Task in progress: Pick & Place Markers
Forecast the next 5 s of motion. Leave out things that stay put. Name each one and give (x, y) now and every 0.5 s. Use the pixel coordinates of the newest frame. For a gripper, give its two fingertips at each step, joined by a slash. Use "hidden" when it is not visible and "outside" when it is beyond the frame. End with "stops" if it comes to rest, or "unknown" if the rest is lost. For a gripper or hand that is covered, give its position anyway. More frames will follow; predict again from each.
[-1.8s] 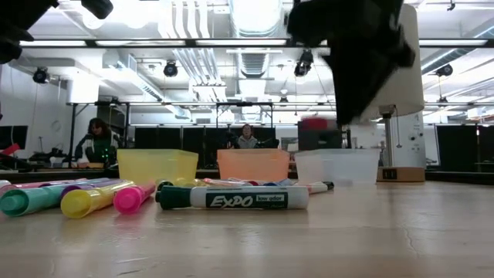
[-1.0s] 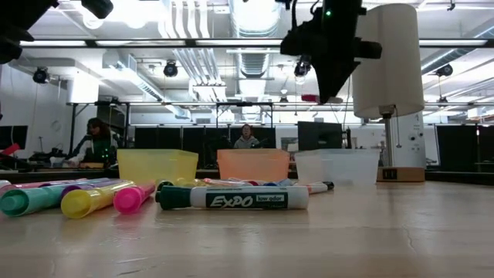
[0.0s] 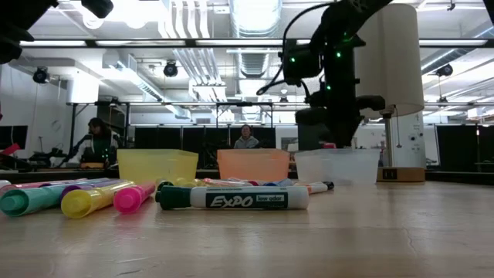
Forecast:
pink-capped white marker: (333, 146) (335, 150) (332, 178) stops
robot's right gripper: (343, 151)/(344, 151) (344, 154)/(345, 153) (337, 155)/(348, 151) (336, 155)/(348, 151) (323, 142)/(332, 140) (310, 122)/(307, 121) (309, 120)/(305, 121) (319, 144)/(314, 144) (326, 165)/(320, 164) (322, 174)/(316, 172) (326, 196)/(319, 193)

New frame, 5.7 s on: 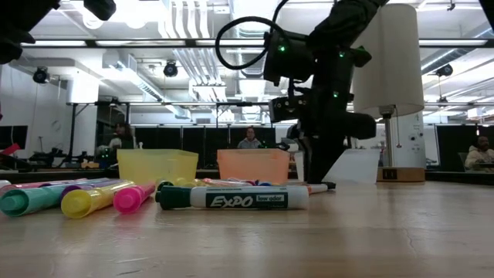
black-capped marker: (311, 185) (283, 131) (302, 118) (323, 132) (333, 160) (334, 164) hidden hidden hidden hidden hidden
robot's right gripper: (310, 188)/(309, 188) (281, 131)/(281, 131) (303, 120)/(304, 120) (323, 135)/(323, 135) (339, 163)/(340, 162) (338, 164)/(341, 162) (338, 164)/(343, 160) (324, 128)/(328, 126) (311, 105)/(309, 109) (304, 124)/(297, 126) (316, 167)/(304, 166)

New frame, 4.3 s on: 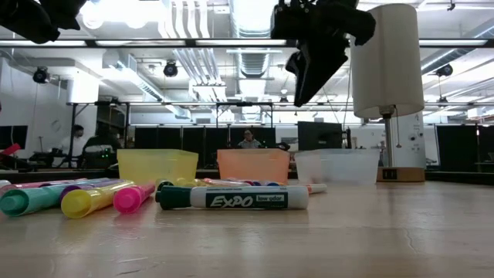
pink-capped white marker: (332, 179) (332, 179) hidden hidden hidden (322, 180) stops
orange-capped white marker: (306, 189) (306, 189) (306, 189) (309, 189) (315, 166) (308, 96) (314, 107) (320, 118) (328, 140) (333, 158) hidden
robot's right gripper: (302, 103)/(297, 106) (311, 154)/(301, 154) (326, 196)/(313, 192) (324, 198)/(319, 196) (323, 159)/(322, 159) (314, 81)/(314, 81) (322, 72)/(323, 72) (323, 109)/(324, 109) (334, 145)/(334, 145) (339, 159)/(340, 158) (339, 159)/(341, 157)

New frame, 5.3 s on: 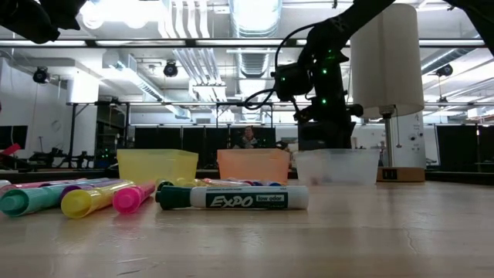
yellow-capped white marker: (278, 185) (278, 185) (278, 185) (278, 185) (278, 185) (278, 185) (281, 178) (288, 161) (295, 144) (308, 129) (321, 114)
robot's right gripper: (338, 160)/(342, 156) (336, 154)/(341, 149) (293, 118)/(301, 120) (277, 110)/(285, 115) (272, 160)/(287, 163) (267, 176)/(280, 175) (267, 183)/(279, 182) (276, 190)/(283, 189) (281, 142)/(282, 142) (306, 73)/(307, 73) (319, 90)/(320, 90)

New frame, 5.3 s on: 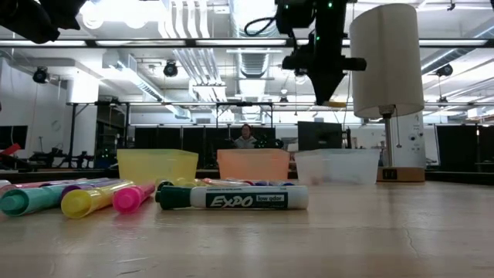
yellow-capped white marker: (329, 104) (332, 127) (336, 151) (337, 161) hidden hidden hidden hidden hidden hidden hidden
robot's right gripper: (322, 107)/(323, 107) (333, 136)/(335, 135) (335, 155)/(336, 155) (336, 161)/(338, 161) (333, 162)/(340, 159) (317, 146)/(325, 145) (281, 121)/(289, 123) (254, 140)/(262, 144) (265, 170)/(273, 172) (262, 172)/(276, 175) (261, 175)/(278, 178)

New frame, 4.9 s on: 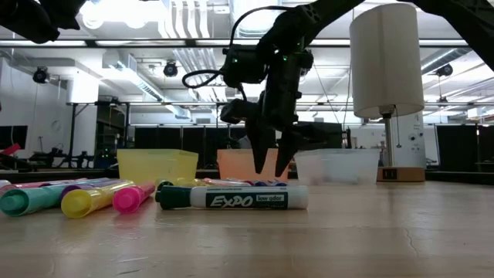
purple-capped marker: (264, 184) (266, 184) (279, 184) (291, 157) (309, 113) (325, 83) (338, 109) (339, 127) (339, 146) (340, 157) hidden
robot's right gripper: (260, 173)/(277, 176) (262, 186)/(278, 189) (273, 188)/(275, 188) (283, 156)/(284, 157) (297, 89)/(298, 90) (320, 84)/(322, 84) (335, 111)/(337, 111) (333, 143)/(335, 143) (336, 154)/(338, 154) (334, 154)/(338, 154) (327, 154)/(340, 153)

